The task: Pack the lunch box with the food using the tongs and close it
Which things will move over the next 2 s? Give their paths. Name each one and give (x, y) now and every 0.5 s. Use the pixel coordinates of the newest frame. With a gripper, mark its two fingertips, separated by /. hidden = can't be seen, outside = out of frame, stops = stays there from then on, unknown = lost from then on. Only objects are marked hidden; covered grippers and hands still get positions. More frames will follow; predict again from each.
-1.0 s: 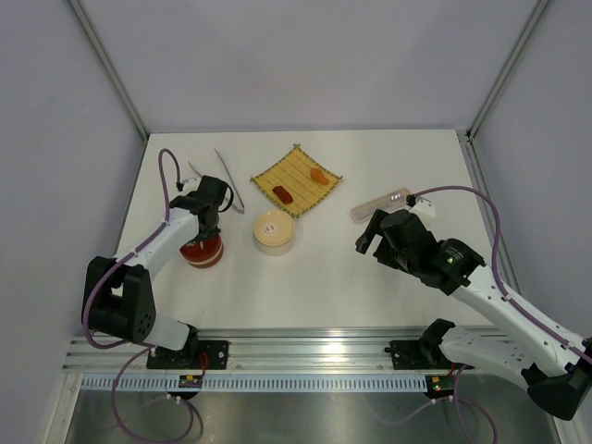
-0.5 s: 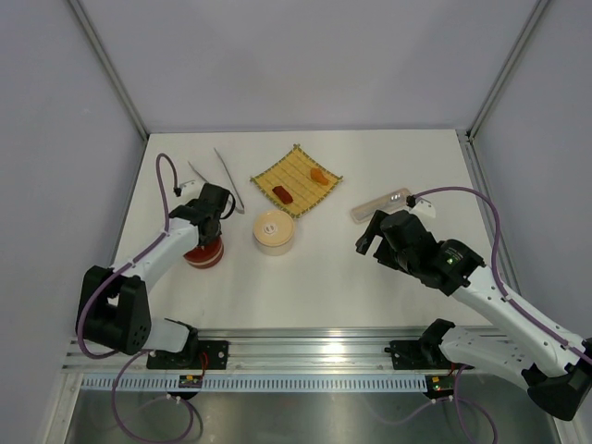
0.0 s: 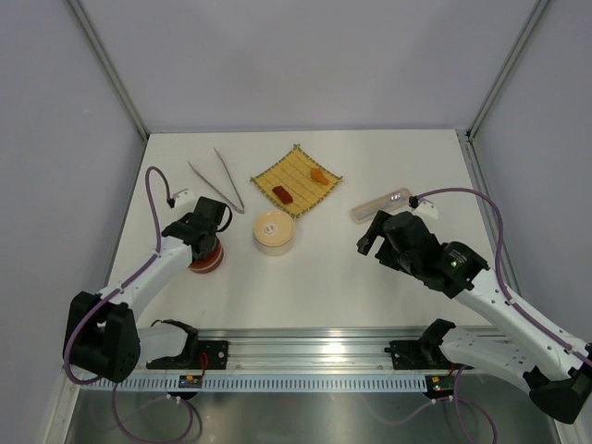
robot's left gripper: (197, 243)/(197, 243) (198, 245)/(198, 244) (185, 249)/(208, 236) stops

